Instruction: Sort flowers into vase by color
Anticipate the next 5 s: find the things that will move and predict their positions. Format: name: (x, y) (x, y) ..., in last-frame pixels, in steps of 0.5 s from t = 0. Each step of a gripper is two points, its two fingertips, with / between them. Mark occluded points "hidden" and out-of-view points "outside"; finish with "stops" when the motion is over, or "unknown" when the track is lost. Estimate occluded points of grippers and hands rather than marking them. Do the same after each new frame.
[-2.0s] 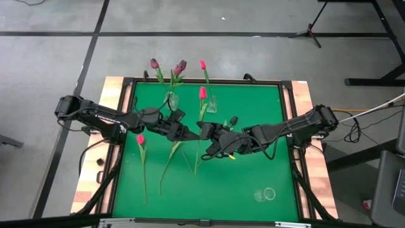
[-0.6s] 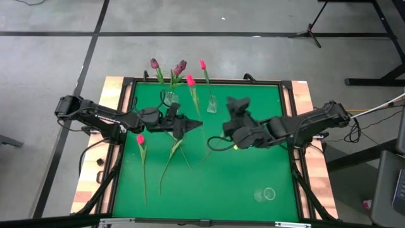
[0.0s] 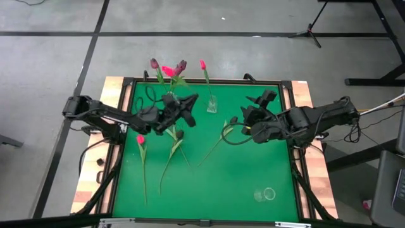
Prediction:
pink tulip: (185, 85) (203, 83) (207, 84) (208, 85) (209, 87) (209, 90) (207, 96) (206, 100) stops
robot's left gripper: (198, 94)/(198, 95) (206, 81)/(206, 81) (211, 88)/(211, 88) (211, 90)/(211, 90) (211, 88)/(211, 88) (213, 94)/(213, 94) (213, 97)/(215, 99) (210, 100)/(213, 103) (200, 107)/(203, 111) (171, 132)/(174, 134) (143, 152)/(148, 152)
robot's right gripper: (241, 106)/(247, 97) (243, 111)/(248, 101) (244, 111)/(249, 101) (243, 111)/(248, 102) (243, 111)/(248, 102) (243, 111)/(248, 102) (243, 114)/(248, 105) stops

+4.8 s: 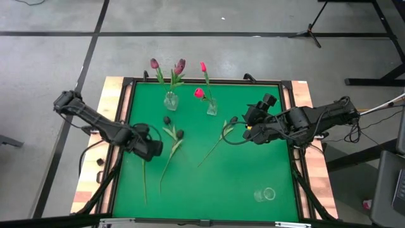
pink tulip: (143, 165) (143, 165) (143, 165) (143, 165) (143, 165) (154, 160) (169, 134) (181, 114) (203, 95) (216, 88) (218, 88)
robot's left gripper: (146, 148)/(151, 148) (139, 157)/(144, 157) (141, 161)/(146, 162) (143, 166)/(148, 166) (144, 166)/(145, 166) (155, 162)/(155, 162) (171, 135)/(171, 135) (185, 115)/(185, 115) (206, 101)/(206, 101) (218, 86)/(218, 86) (219, 89)/(219, 89)
robot's right gripper: (243, 115)/(248, 105) (242, 116)/(247, 107) (242, 117)/(247, 107) (242, 117)/(247, 108) (242, 117)/(247, 108) (242, 117)/(247, 108) (242, 116)/(247, 107) (242, 116)/(247, 107) (244, 111)/(249, 102) (252, 103)/(258, 94) (253, 104)/(259, 94)

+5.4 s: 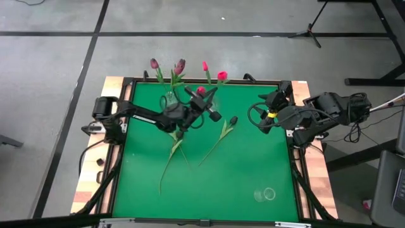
pink tulip: (218, 89) (212, 104) (213, 102) (209, 96) (208, 99) (209, 105) (210, 111) (210, 115) (209, 120) (209, 121) (208, 123)
robot's left gripper: (217, 87)/(217, 87) (213, 97)/(213, 97) (216, 108)/(216, 108) (213, 91)/(213, 91) (212, 96)/(212, 96) (213, 103)/(213, 103) (215, 109)/(215, 109) (215, 115)/(215, 115) (215, 118)/(215, 118) (215, 120)/(215, 120) (215, 121)/(215, 121)
robot's right gripper: (253, 106)/(259, 96) (253, 106)/(258, 97) (252, 107)/(258, 98) (252, 107)/(258, 98) (253, 108)/(259, 98) (253, 108)/(259, 98) (238, 122)/(241, 111) (228, 122)/(229, 111) (224, 120)/(225, 110) (224, 121)/(225, 110) (222, 122)/(222, 113)

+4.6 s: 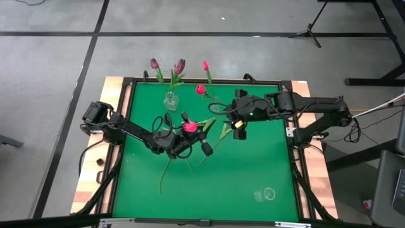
pink tulip: (209, 122) (208, 124) (207, 117) (207, 114) (207, 114) (206, 113) (206, 113) (206, 113) (206, 112) (204, 108) (204, 108)
robot's left gripper: (215, 120)/(215, 120) (215, 121)/(215, 121) (216, 123)/(216, 123) (216, 123)/(216, 123) (198, 116)/(198, 116) (196, 116)/(196, 116) (198, 119)/(198, 119) (195, 118)/(195, 118) (194, 114)/(194, 114) (192, 118)/(192, 118) (195, 114)/(195, 114)
robot's right gripper: (224, 121)/(224, 111) (222, 121)/(222, 113) (222, 117)/(222, 117) (222, 117)/(222, 117) (222, 117)/(222, 116) (220, 117)/(220, 116) (220, 117)/(220, 116) (220, 117)/(220, 116) (219, 116)/(219, 115) (215, 113)/(215, 113) (214, 113)/(214, 112)

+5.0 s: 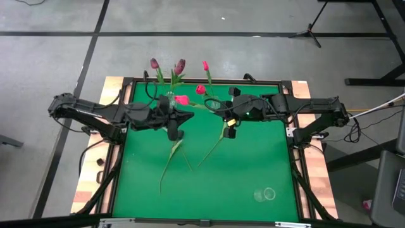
robot's left gripper: (195, 114)/(195, 114) (196, 111)/(196, 111) (195, 104)/(195, 104) (195, 103)/(195, 103) (195, 105)/(195, 105) (195, 104)/(195, 104) (200, 113)/(200, 115) (204, 109)/(205, 114) (204, 112)/(205, 117) (206, 113)/(206, 119) (207, 114)/(208, 119)
robot's right gripper: (214, 113)/(214, 112) (213, 113)/(213, 112) (213, 113)/(213, 112) (211, 112)/(211, 111) (210, 111)/(211, 110) (210, 111)/(210, 110) (208, 111)/(208, 110) (206, 113)/(206, 112) (205, 117)/(205, 116) (204, 119)/(204, 118) (206, 121)/(206, 120)

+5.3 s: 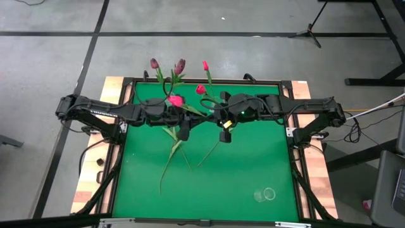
pink tulip: (198, 113) (196, 109) (195, 105) (193, 100) (198, 101) (205, 103) (205, 101) (206, 98) (206, 97) (209, 99) (212, 102)
robot's left gripper: (207, 115)/(208, 118) (208, 116)/(208, 116) (208, 115)/(208, 115) (206, 108)/(207, 108) (205, 101)/(205, 101) (211, 102)/(211, 102) (210, 97)/(211, 97) (211, 97)/(212, 97) (210, 97)/(210, 97) (214, 98)/(215, 99) (214, 100)/(217, 104)
robot's right gripper: (206, 122)/(206, 121) (206, 122)/(206, 122) (209, 125)/(209, 122) (222, 127)/(222, 116) (239, 121)/(241, 109) stops

